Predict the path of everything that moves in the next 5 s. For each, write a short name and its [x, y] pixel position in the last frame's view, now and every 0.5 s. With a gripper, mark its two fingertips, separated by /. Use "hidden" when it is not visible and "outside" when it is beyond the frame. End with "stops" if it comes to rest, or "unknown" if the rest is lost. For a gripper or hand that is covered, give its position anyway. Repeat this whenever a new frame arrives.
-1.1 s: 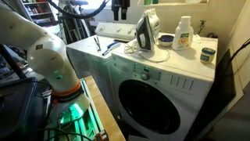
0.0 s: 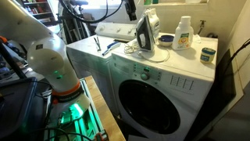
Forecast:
gripper: [135, 20]/[132, 21] [135, 27]/[135, 27] [133, 30]/[133, 29] [134, 33]/[134, 32] [136, 34]/[135, 33] [139, 37]/[138, 35] [141, 37]/[139, 34] [142, 37]/[141, 36] [143, 37]/[142, 35] [141, 33]/[141, 31] [141, 32]/[143, 29]

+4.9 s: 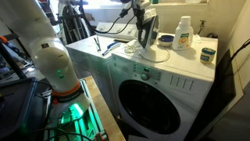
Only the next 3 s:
black and white clothes iron: [148, 33] [143, 39] [141, 44] [142, 46] stops
gripper: [141, 33]/[142, 29] [141, 34]/[143, 31] [141, 41]/[143, 37] [142, 42]/[145, 37] [141, 40]/[145, 31] [134, 29]/[135, 24] [136, 14]/[134, 14]

